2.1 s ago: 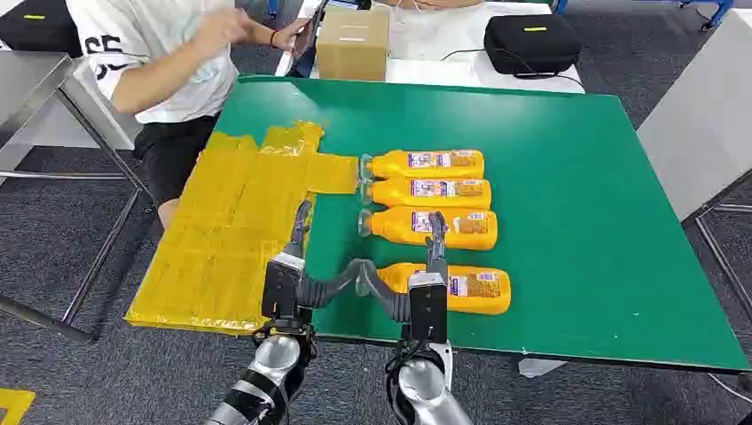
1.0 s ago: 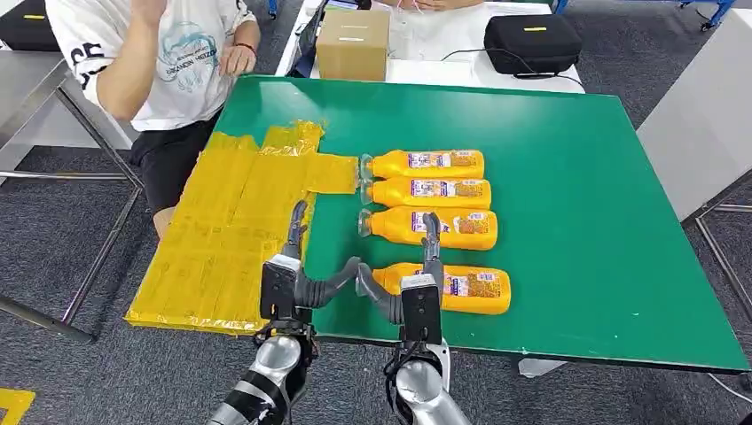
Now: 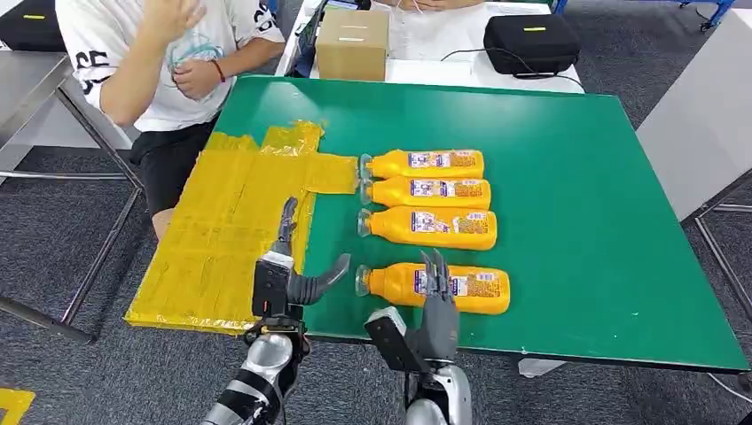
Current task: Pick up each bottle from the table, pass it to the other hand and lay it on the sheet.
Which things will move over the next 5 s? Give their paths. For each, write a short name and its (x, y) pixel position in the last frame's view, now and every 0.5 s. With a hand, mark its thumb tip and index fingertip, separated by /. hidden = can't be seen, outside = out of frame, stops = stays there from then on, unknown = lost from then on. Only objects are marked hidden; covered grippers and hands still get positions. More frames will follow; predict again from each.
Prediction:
orange detergent bottle: (437, 288) (437, 288) (442, 286) (442, 286) (442, 286) (439, 276) (420, 264) (374, 254) (347, 225) (327, 220) (323, 223)
orange detergent bottle: (430, 228) (430, 228) (430, 228) (430, 228) (430, 228) (430, 228) (430, 228) (430, 228) (430, 228) (431, 229) (450, 284)
left robot hand: (347, 256)/(293, 198) (338, 256)/(284, 201) (335, 259)/(282, 204) (335, 259)/(283, 204) (335, 259)/(283, 205) (337, 257)/(287, 200) (338, 253)/(287, 194) (333, 249)/(282, 191) (333, 247)/(286, 195) (350, 264)/(333, 191) (345, 262)/(325, 191)
right robot hand: (378, 315)/(425, 252) (409, 328)/(451, 272) (439, 338)/(464, 276) (454, 325)/(468, 263) (456, 321)/(469, 261) (450, 301)/(466, 255) (431, 286)/(448, 249) (393, 285)/(408, 242) (363, 272)/(387, 222) (358, 270)/(365, 212) (356, 268)/(362, 218)
human hand on the left: (195, 2)/(204, 11) (197, 60)/(209, 74) (221, 56)/(231, 70) (231, 54)/(241, 68) (236, 39)/(247, 54) (239, 45)/(249, 59) (239, 52)/(249, 65) (239, 57)/(250, 69) (255, 69)/(264, 80) (378, 210)/(371, 225) (378, 264)/(367, 279)
human hand on the right: (179, 66)/(173, 76) (197, 77)/(190, 96) (209, 85)/(197, 101) (222, 77)/(214, 94) (225, 77)/(217, 95) (228, 83)/(219, 101) (228, 86)/(219, 105) (226, 84)/(218, 101) (228, 80)/(219, 96) (230, 76)/(227, 90) outside

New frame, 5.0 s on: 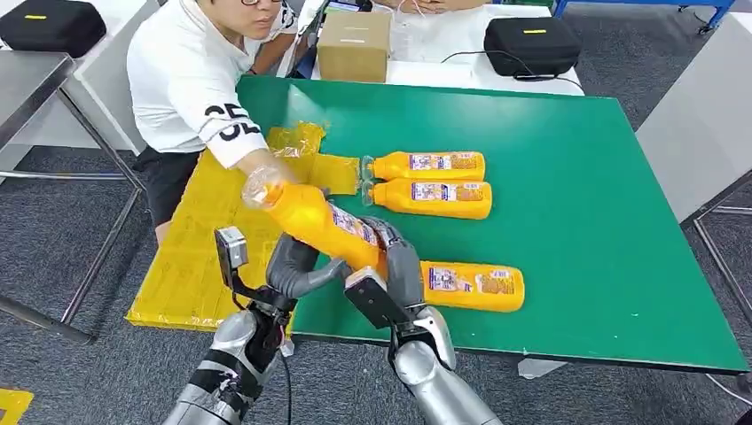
orange detergent bottle: (323, 223) (322, 227) (319, 226) (297, 215) (259, 194) (234, 195) (221, 224) (234, 231) (236, 230) (241, 204) (252, 143)
left robot hand: (345, 262)/(325, 191) (347, 254)/(325, 196) (344, 249)/(323, 197) (323, 236)/(297, 189) (282, 216)/(251, 173) (247, 216)/(239, 175) (234, 245)/(248, 206) (256, 253)/(280, 212) (262, 250)/(257, 197) (257, 247)/(221, 184) (257, 245)/(217, 184)
right robot hand: (356, 268)/(362, 218) (353, 270)/(361, 221) (348, 270)/(356, 219) (356, 261)/(381, 205) (379, 240)/(437, 183) (388, 234)/(446, 178) (383, 235)/(440, 177) (376, 235)/(429, 175) (372, 252)/(419, 191) (382, 286)/(421, 223) (410, 313)/(443, 248)
human hand on the left: (378, 264)/(367, 279) (369, 216)/(360, 225) (225, 66)/(230, 77) (176, 69)/(183, 81) (170, 71)/(179, 83) (187, 84)/(195, 95) (199, 84)/(206, 95) (195, 88)/(202, 99) (199, 126)/(199, 141) (210, 165)/(201, 189) (213, 122)/(207, 148)
human hand on the right: outside outside (225, 77)/(223, 92) (216, 80)/(220, 97) (210, 83)/(215, 103) (215, 86)/(219, 106) stops

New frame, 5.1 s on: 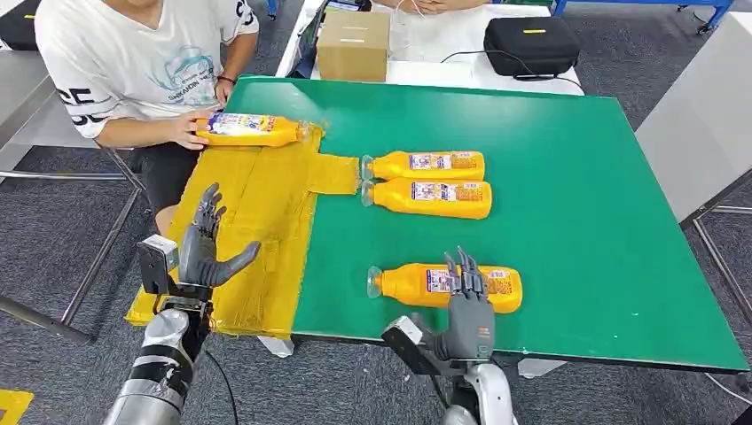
orange detergent bottle: (448, 288) (449, 281) (450, 274) (446, 261) (409, 242) (359, 219) (344, 212) (334, 217) (330, 217) (312, 213) (266, 190)
orange detergent bottle: (429, 198) (429, 198) (429, 198) (429, 198) (429, 198) (429, 198) (426, 219) (420, 265) (418, 281) (404, 277) (380, 270)
left robot hand: (257, 244)/(216, 184) (262, 247)/(224, 184) (266, 250)/(231, 183) (269, 252)/(236, 186) (283, 248)/(249, 186) (316, 244)/(285, 186) (344, 246)/(323, 183) (347, 242)/(330, 171) (348, 233)/(333, 176) (327, 220)/(312, 176) (286, 198)/(255, 157)
right robot hand: (416, 318)/(448, 254) (430, 309)/(457, 247) (444, 300)/(466, 241) (442, 285)/(460, 239) (417, 270)/(429, 228) (376, 260)/(389, 213) (356, 259)/(375, 210) (348, 261)/(363, 216) (340, 259)/(355, 217) (329, 259)/(369, 200) (354, 245)/(412, 182)
human hand on the left: (214, 114)/(208, 140) (197, 157)/(188, 182) (180, 199)/(167, 224) (176, 209)/(163, 234) (172, 187)/(163, 209) (249, 157)/(249, 180) (364, 192)/(366, 220) (351, 257)/(338, 285) (342, 267)/(329, 293) (232, 148)/(232, 158) (170, 76)/(177, 84)

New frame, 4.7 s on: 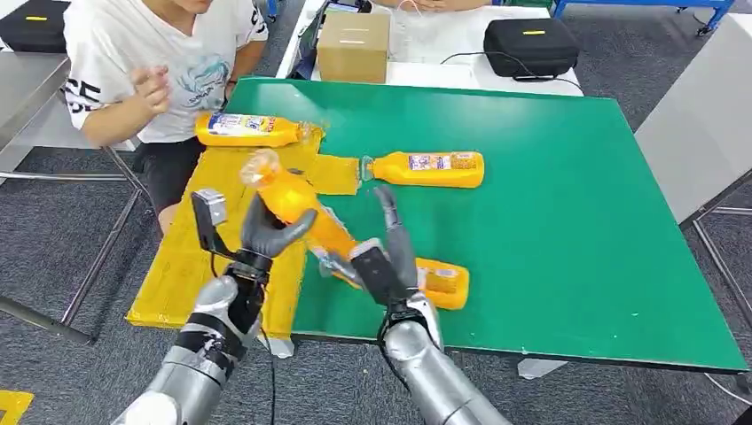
orange detergent bottle: (301, 210) (242, 176) (232, 173) (231, 186) (237, 211) (242, 236) (242, 236) (242, 236) (235, 206) (234, 173) (235, 161)
orange detergent bottle: (396, 275) (369, 268) (370, 269) (382, 272) (401, 276) (421, 281) (421, 277) (421, 276) (421, 276) (421, 272) (420, 258)
left robot hand: (314, 212)/(296, 171) (268, 188)/(227, 148) (258, 188)/(218, 145) (261, 204)/(231, 157) (274, 232)/(258, 179) (287, 259)/(286, 201) (288, 254)/(279, 189) (278, 237)/(258, 177) (277, 229)/(240, 171) (280, 230)/(242, 169) (284, 229)/(250, 166)
right robot hand: (324, 259)/(381, 189) (374, 236)/(434, 177) (380, 235)/(439, 178) (376, 235)/(433, 177) (366, 235)/(420, 175) (356, 235)/(407, 173) (354, 236)/(405, 175) (371, 260)/(418, 198) (409, 283)/(443, 230) (429, 288)/(454, 237) (438, 274)/(447, 237)
human hand on the left: (161, 70)/(167, 70) (176, 80)/(183, 93) (180, 76)/(187, 88) (226, 116)/(231, 133) (300, 184)/(303, 213) (374, 251)/(375, 292) (327, 159)/(341, 165) (239, 152)/(242, 164) (195, 172)/(183, 206) (183, 146)/(180, 189) (179, 204)/(163, 231)

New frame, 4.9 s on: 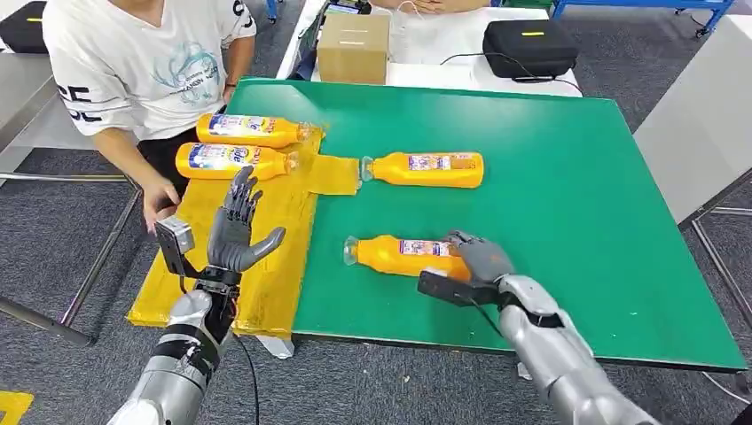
orange detergent bottle: (419, 258) (421, 255) (382, 222) (361, 205) (349, 203) (331, 214) (319, 221) (306, 218) (266, 190) (240, 221) (225, 240)
orange detergent bottle: (424, 168) (424, 168) (424, 168) (424, 168) (424, 168) (424, 168) (424, 168) (426, 168) (443, 202) (444, 256) (445, 289)
left robot hand: (283, 229)/(249, 167) (288, 228)/(255, 166) (293, 221)/(251, 166) (309, 221)/(271, 166) (325, 236)/(300, 176) (336, 240)/(316, 172) (341, 237)/(321, 173) (328, 226)/(302, 177) (294, 208)/(249, 164) (267, 238)/(255, 197) (254, 256)/(261, 214)
right robot hand: (437, 275)/(447, 237) (439, 270)/(448, 236) (406, 264)/(420, 224) (382, 263)/(403, 217) (367, 260)/(388, 210) (352, 265)/(367, 216) (336, 269)/(351, 218) (331, 271)/(358, 209) (350, 255)/(402, 191) (360, 244)/(418, 180) (366, 236)/(426, 172)
human hand on the left: (179, 201)/(162, 228) (180, 216)/(168, 243) (147, 73)/(130, 63) (134, 27)/(113, 10) (134, 16)/(115, 1) (152, 9)/(137, 0) (209, 26)/(203, 27) (329, 101)/(323, 115) (405, 194)/(395, 215) (398, 236)/(396, 270) (345, 170)/(349, 201)

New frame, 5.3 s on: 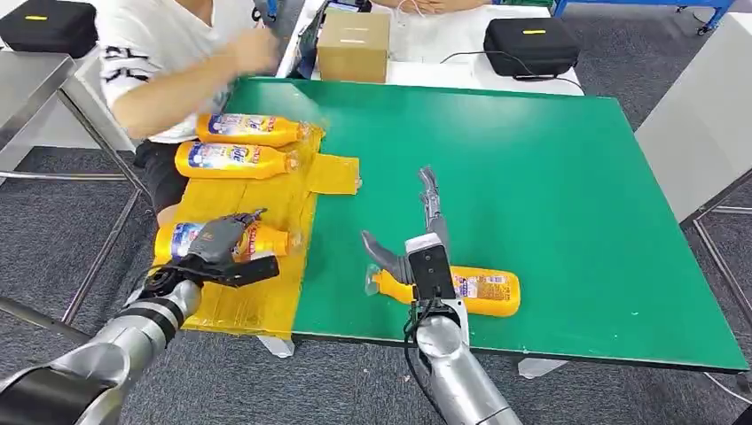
orange detergent bottle: (235, 161) (235, 161) (235, 161) (235, 161) (235, 161) (235, 161) (235, 159) (238, 154) (244, 148) stops
orange detergent bottle: (226, 241) (227, 239) (227, 239) (227, 239) (227, 239) (227, 239) (224, 216) (223, 184) (229, 180) stops
orange detergent bottle: (445, 289) (445, 289) (445, 288) (445, 286) (445, 276) (435, 252) (392, 230) (365, 211) (348, 206) (336, 206) (323, 209)
left robot hand: (259, 257)/(264, 210) (270, 242)/(250, 188) (245, 229)/(243, 179) (239, 227)/(240, 172) (267, 223)/(249, 170) (286, 231)/(256, 168) (301, 227)/(267, 167) (324, 228)/(293, 169) (354, 240)/(323, 182) (350, 234)/(324, 182) (342, 227)/(321, 180)
right robot hand: (364, 234)/(424, 170) (372, 242)/(425, 186) (396, 287)/(436, 224) (426, 306)/(456, 247) (448, 301)/(464, 249) (444, 271)/(457, 236) (410, 262)/(422, 224) (383, 256)/(399, 211) (365, 254)/(382, 206) (352, 254)/(373, 200) (338, 257)/(366, 194)
human hand on the left: (271, 35)/(277, 47) (177, 38)/(189, 50) (180, 45)/(189, 56) (181, 60)/(188, 72) (147, 102)/(150, 120) (178, 163)/(168, 185) (187, 187)/(183, 207) (172, 161)/(172, 186) (152, 177)/(152, 211) (156, 201)/(150, 229) (166, 202)/(158, 230)

